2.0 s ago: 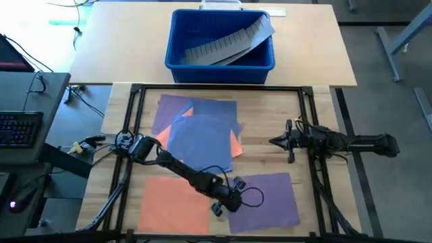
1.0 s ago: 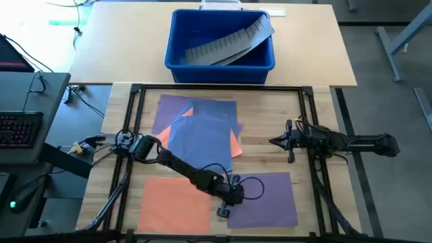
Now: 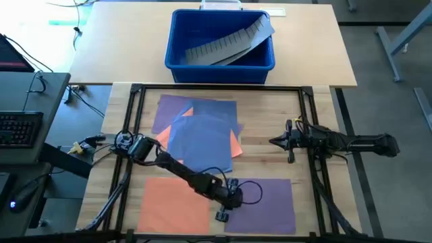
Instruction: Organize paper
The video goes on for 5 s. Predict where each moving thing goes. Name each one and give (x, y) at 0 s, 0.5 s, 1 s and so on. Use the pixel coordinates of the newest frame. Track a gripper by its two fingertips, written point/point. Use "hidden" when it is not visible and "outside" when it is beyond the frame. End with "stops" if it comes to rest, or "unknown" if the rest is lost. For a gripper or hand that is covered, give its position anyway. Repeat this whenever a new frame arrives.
left gripper: (232, 203)/(233, 201) (219, 185)/(221, 182) (207, 167)/(209, 163) (198, 151)/(201, 145) (197, 150)/(200, 145) (197, 152)/(199, 147) (192, 152)/(194, 149) (186, 152)/(189, 151) stops
right gripper: (269, 142)/(269, 140) (269, 142)/(269, 140) (269, 142)/(269, 140) (269, 142)/(269, 140) (270, 140)/(270, 138) (267, 134)/(267, 132) (256, 137)/(256, 135) (241, 149)/(241, 146) (227, 160)/(229, 156) (222, 158)/(224, 155) (219, 157)/(220, 155)

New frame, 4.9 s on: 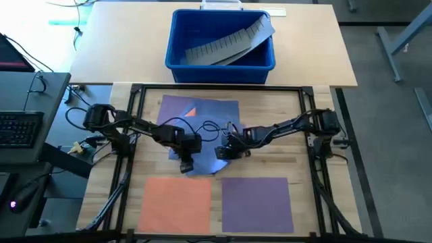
blue paper sheet: (206, 148) (222, 144) (240, 131) (258, 130) (270, 132) (271, 130) (267, 132) (261, 134) (255, 138) stops
blue paper sheet: (202, 138) (202, 138) (202, 138) (202, 138) (202, 138) (199, 137) (188, 135) (179, 133) stops
orange paper sheet: hidden (207, 143) (207, 143) (207, 143) (207, 143) (203, 143) (192, 140) (184, 138) stops
orange paper sheet: (196, 137) (197, 136) (197, 136) (197, 136) (197, 136) (195, 135) (186, 133) (178, 130) stops
blue paper sheet: (210, 121) (211, 120) (211, 120) (211, 120) (211, 120) (208, 120) (200, 118) (192, 115) stops
purple paper sheet: (187, 117) (188, 116) (188, 116) (188, 116) (188, 116) (186, 116) (178, 114) (173, 112) stops
purple paper sheet: (208, 142) (209, 141) (209, 141) (209, 141) (209, 141) (205, 141) (195, 138) (187, 136) stops
left gripper: (185, 152)/(188, 151) (183, 143)/(186, 143) (180, 138)/(183, 137) (183, 136)/(186, 135) (189, 136)/(191, 135) (190, 136)/(192, 135) (184, 135)/(187, 133) (178, 133)/(181, 132) (178, 133)/(181, 132) (180, 133)/(182, 131) (181, 130)/(184, 129)
right gripper: (219, 157)/(220, 155) (236, 148)/(237, 146) (252, 141)/(254, 139) (264, 146)/(265, 144) (273, 146)/(274, 144) (275, 143)/(276, 141) (271, 145)/(272, 143) (267, 146)/(268, 144) (260, 150)/(262, 148) stops

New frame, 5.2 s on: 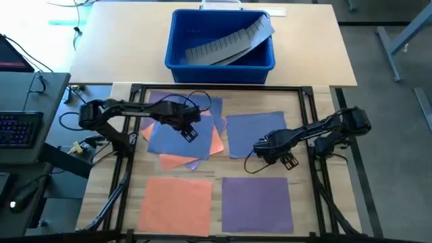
blue paper sheet: (182, 134) (182, 134) (182, 134) (182, 134) (182, 134) (183, 138) (183, 143) (182, 143) (178, 143) (194, 126) (216, 123)
blue paper sheet: (194, 117) (194, 117) (194, 117) (194, 117) (194, 117) (196, 120) (198, 124) stops
purple paper sheet: (190, 137) (190, 137) (190, 137) (191, 137) (191, 137) (191, 141) (191, 146) stops
left gripper: (182, 128)/(184, 127) (169, 139)/(171, 138) (168, 143)/(170, 141) (169, 144)/(172, 142) (169, 144)/(172, 142) (166, 149)/(169, 147) (163, 155)/(166, 153) (163, 155)/(166, 153) (163, 155)/(166, 153) (165, 147)/(168, 146) (171, 143)/(174, 142)
right gripper: (260, 148)/(261, 146) (232, 128)/(233, 125) (214, 117)/(212, 112) (207, 119)/(203, 115) (206, 121)/(202, 116) (205, 128)/(200, 123) (203, 137)/(198, 132) (203, 137)/(200, 134) (196, 140)/(194, 138) (215, 131)/(214, 129) (237, 131)/(236, 129)

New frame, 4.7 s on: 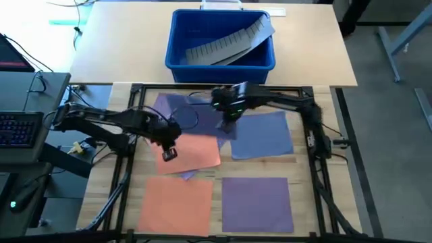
blue paper sheet: (200, 119) (226, 125) (253, 132) (262, 132) stops
left gripper: (166, 144)/(169, 143) (175, 142)/(177, 141) (183, 140)/(186, 139) stops
right gripper: (223, 128)/(221, 126) (246, 133)/(245, 131) (270, 138)/(269, 136) (279, 135)/(279, 133) (280, 130)/(279, 128) (280, 130)/(280, 128) (279, 129)/(279, 127) (280, 130)/(279, 128) (281, 132)/(280, 130) stops

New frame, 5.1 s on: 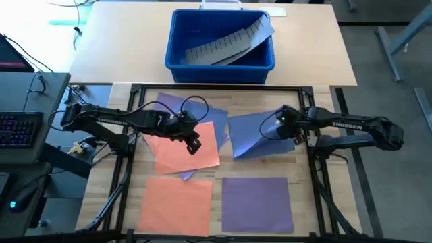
orange paper sheet: (186, 147) (186, 147) (186, 147) (185, 147) (183, 144) (179, 139) stops
orange paper sheet: (181, 139) (181, 139) (181, 139) (181, 139) (179, 136) (175, 132) stops
blue paper sheet: (196, 125) (196, 125) (196, 125) (196, 125) (194, 122) (190, 117) stops
purple paper sheet: (189, 145) (189, 145) (189, 145) (189, 145) (186, 142) (182, 136) stops
left gripper: (186, 140)/(189, 138) (186, 140)/(189, 138) (187, 139)/(190, 137) (194, 136)/(197, 135) (195, 134)/(198, 133) (201, 130)/(204, 129) (215, 135)/(217, 134) stops
right gripper: (281, 134)/(281, 130) (284, 136)/(283, 127) (289, 135)/(287, 123) (282, 132)/(279, 124) (267, 135)/(265, 132) (268, 132)/(266, 130) (277, 125)/(275, 123) (280, 129)/(278, 127) (282, 133)/(280, 131) (281, 138)/(279, 136) (280, 142)/(278, 139)

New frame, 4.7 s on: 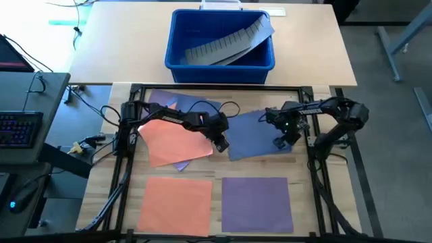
right gripper: (280, 140)/(278, 138) (280, 143)/(278, 140) (280, 145)/(278, 142) (280, 147)/(278, 144) (280, 150)/(279, 147) (277, 154)/(275, 152) (278, 153)/(276, 151) (275, 153)/(274, 151) (273, 152)/(271, 150) (273, 150)/(272, 147) (273, 147)/(272, 144)

